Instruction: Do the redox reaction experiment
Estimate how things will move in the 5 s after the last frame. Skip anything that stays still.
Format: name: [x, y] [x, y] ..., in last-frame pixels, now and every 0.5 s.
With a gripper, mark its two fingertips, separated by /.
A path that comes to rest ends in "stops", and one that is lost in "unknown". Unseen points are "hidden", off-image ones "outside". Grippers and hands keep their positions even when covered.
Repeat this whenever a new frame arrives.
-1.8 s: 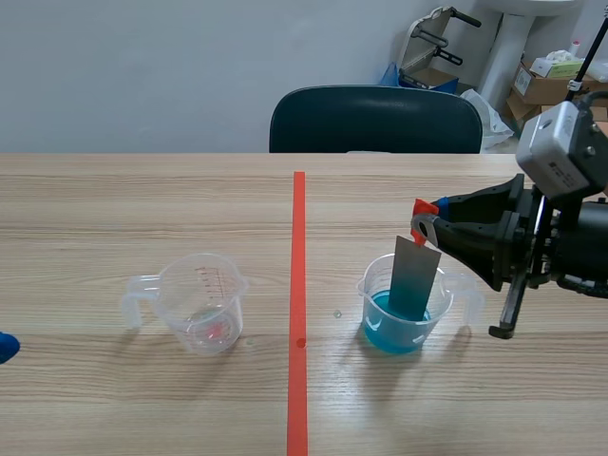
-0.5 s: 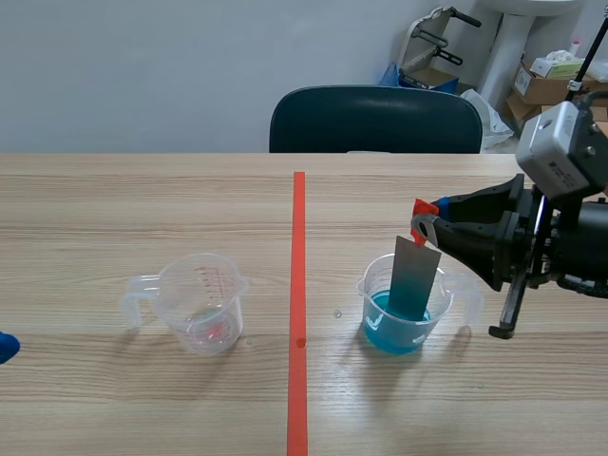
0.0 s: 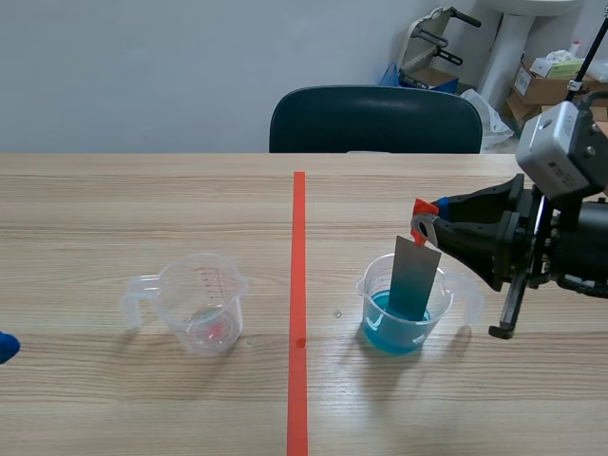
metal strip with red tape tab: [414, 268] [414, 268] [413, 243] [413, 217] [421, 187] [434, 152] [439, 140] stops
robot's right gripper: [423, 216]/[423, 215] [423, 216]/[423, 215] [421, 215]/[422, 214] [426, 154]/[427, 152] [432, 98]/[432, 97] [452, 39]/[453, 38] [457, 30]/[457, 28] stops

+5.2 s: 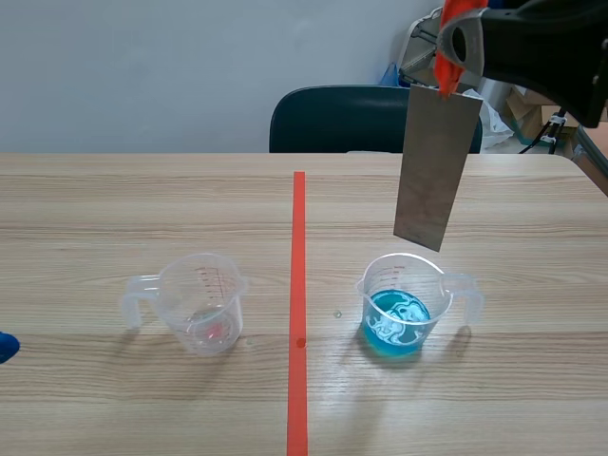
robot's left gripper: outside outside outside [73, 327]/[73, 327] [196, 233]/[196, 233] [269, 222]/[269, 222] [307, 207]/[307, 207] [348, 218]/[348, 218] [317, 214]/[317, 214] [136, 250]/[144, 262] outside/[13, 393]

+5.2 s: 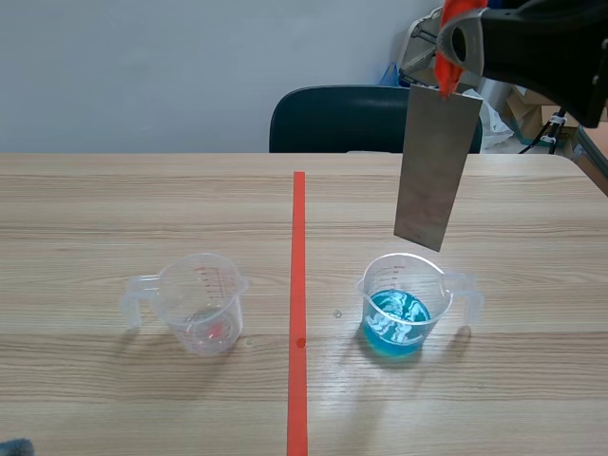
metal strip with red tape tab: [439, 142] [439, 142] [439, 142] [439, 142] [439, 142] [440, 143] [441, 145] [442, 147] [369, 158] [270, 141] [190, 152]
robot's left gripper: outside outside outside outside/[10, 421] stops
robot's right gripper: [457, 30]/[457, 29] [456, 30]/[457, 29] [456, 30]/[457, 29] [456, 30]/[457, 29] [456, 30]/[457, 29] [457, 30]/[457, 29] [457, 33]/[458, 32] [457, 42]/[458, 40] [377, 46]/[377, 45] [254, 48]/[255, 47] [151, 45]/[153, 44]

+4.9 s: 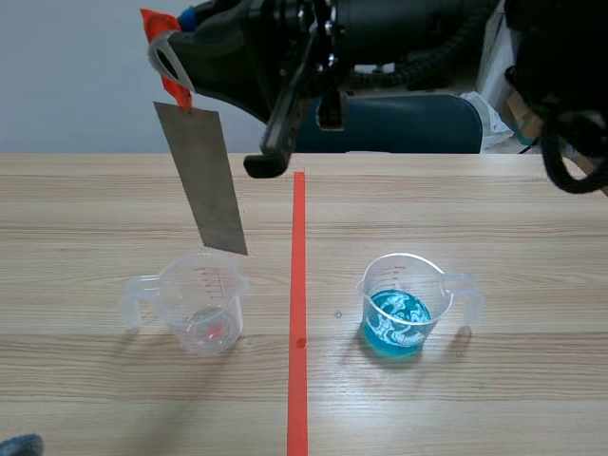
metal strip with red tape tab: [196, 152] [165, 150] [134, 148] [116, 146] [116, 147] [116, 147] [117, 147] [117, 146] [119, 145] stops
robot's right gripper: [169, 47]/[171, 46] [84, 31]/[85, 30] [58, 45]/[60, 44] [62, 42]/[64, 40] [62, 42]/[64, 40] [62, 42]/[64, 40] [66, 40]/[68, 38] stops

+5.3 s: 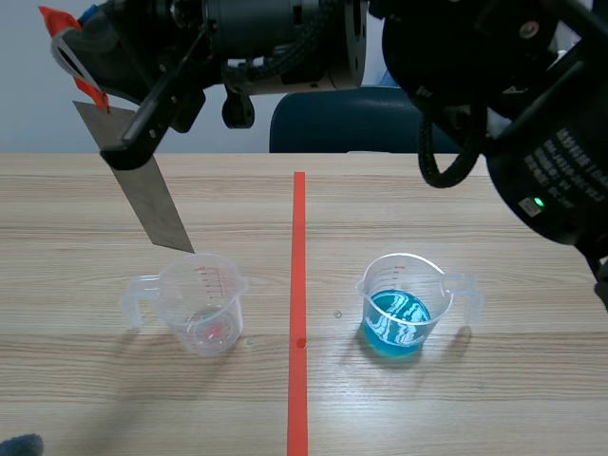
metal strip with red tape tab: [125, 146] [131, 162] [161, 186] [173, 214] [188, 240] [189, 259] [182, 275] [170, 292] [165, 296] stops
robot's right gripper: [73, 43]/[74, 41] [83, 62]/[85, 61] [120, 101]/[122, 100] [142, 137]/[143, 136] [144, 181]/[144, 180] [158, 211]/[158, 210] [154, 218]/[161, 204] [106, 264]/[152, 172] stops

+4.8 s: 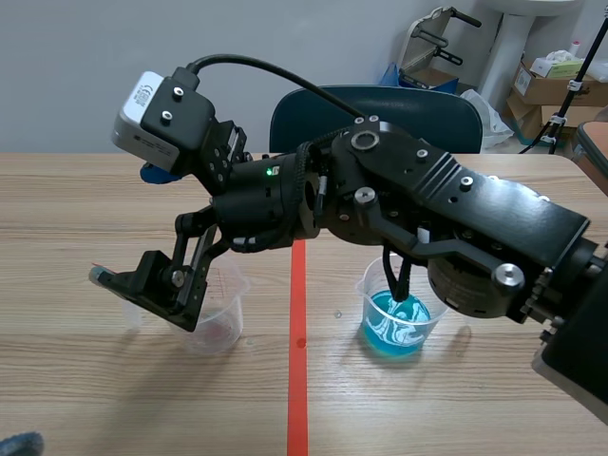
metal strip with red tape tab: [165, 296] [165, 296] [165, 296] [164, 299] [161, 304] [157, 309] stops
robot's left gripper: outside/[9, 419] outside/[9, 419] outside/[9, 419] outside/[9, 419] outside/[9, 419] outside/[9, 419] outside outside outside/[8, 221] outside/[20, 190] outside/[12, 230]
robot's right gripper: [101, 263]/[149, 172] [101, 263]/[149, 172] [101, 263]/[149, 172] [101, 263]/[149, 172] [91, 256]/[146, 169] [74, 197]/[151, 105] [181, 193]/[258, 108] [314, 212]/[385, 138] [375, 250]/[459, 169] [487, 240]/[573, 167] [515, 252]/[605, 184]

